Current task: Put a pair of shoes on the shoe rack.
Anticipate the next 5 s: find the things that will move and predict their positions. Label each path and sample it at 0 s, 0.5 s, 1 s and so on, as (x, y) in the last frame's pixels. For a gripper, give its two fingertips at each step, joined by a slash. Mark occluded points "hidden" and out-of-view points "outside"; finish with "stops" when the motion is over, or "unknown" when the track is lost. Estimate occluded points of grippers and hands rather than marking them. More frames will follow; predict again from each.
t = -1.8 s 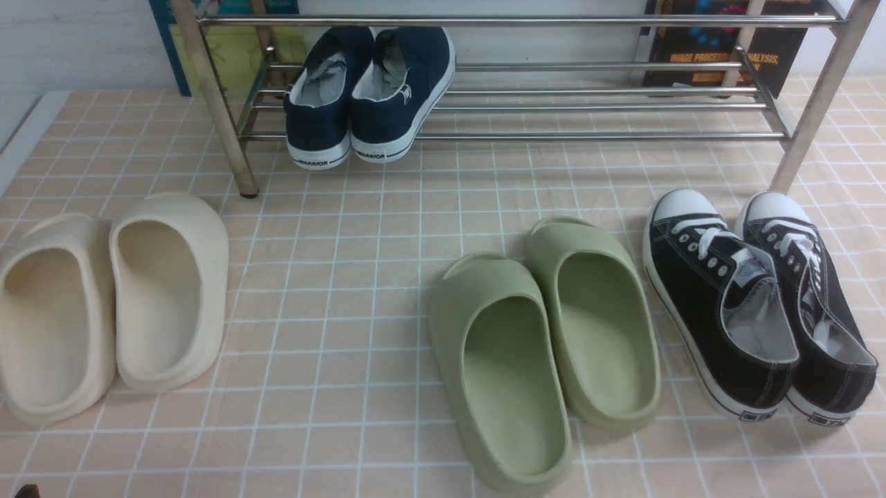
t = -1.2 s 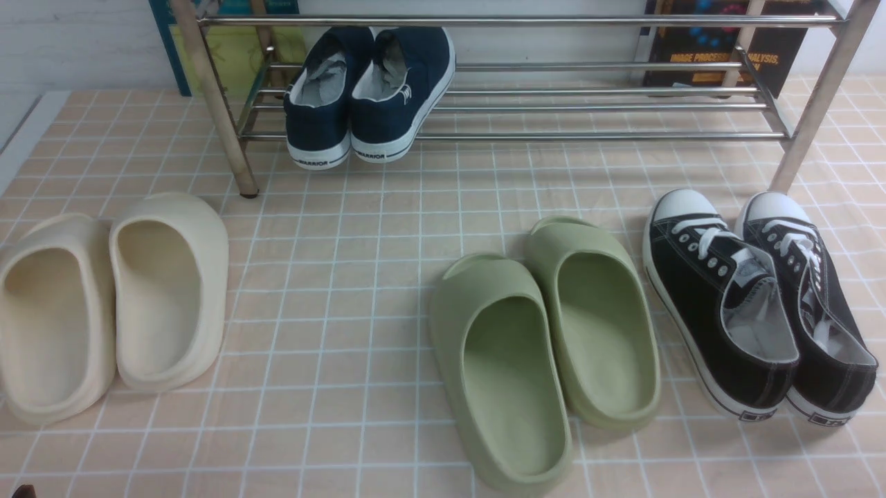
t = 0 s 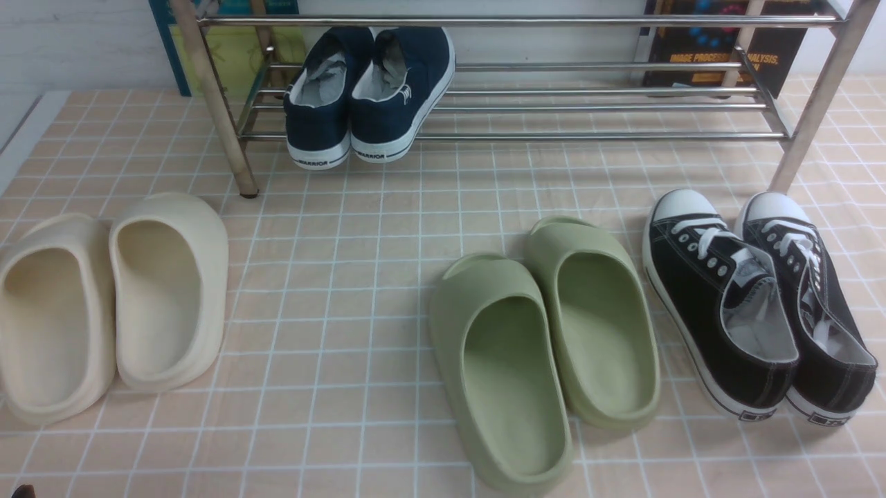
black canvas sneaker: (720, 304) (720, 304) (720, 304) (720, 304) (700, 257) (681, 210) (662, 163) (649, 101) (625, 100) (615, 101) (615, 101)
robot's right gripper: outside outside outside (883, 307)/(885, 306) (711, 362)/(757, 347) (699, 362)/(702, 360) (648, 233)/(650, 232) (624, 160)/(626, 159) (603, 149)/(609, 146) (627, 92)/(674, 77) (748, 330)/(794, 314)

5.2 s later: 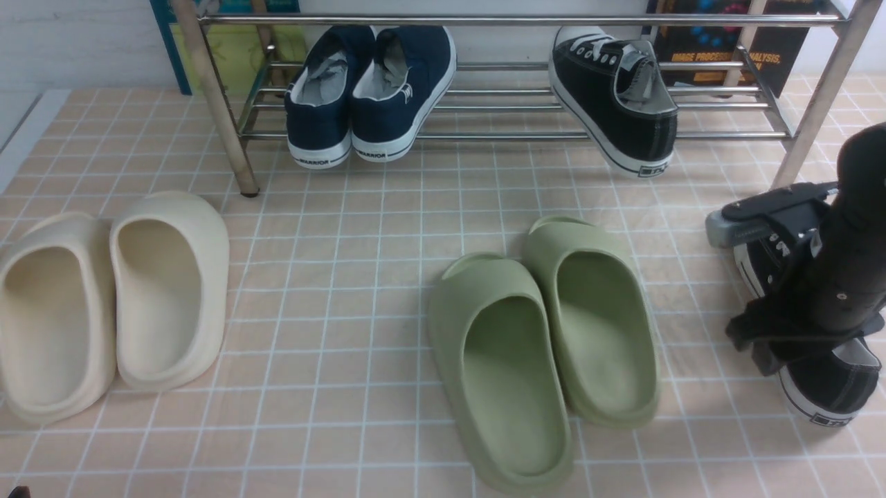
black canvas sneaker: (807, 308) (808, 309) (809, 311) (795, 275) (767, 217) (732, 166) (698, 114) (690, 104) stops
robot's right gripper: (756, 369)/(803, 354) (786, 359)/(836, 345) (791, 357)/(842, 342) (784, 355)/(788, 353) (774, 250)/(776, 249) (708, 149)/(710, 148) (680, 136)/(684, 133) (718, 125)/(759, 96) (853, 173)/(873, 166) outside outside

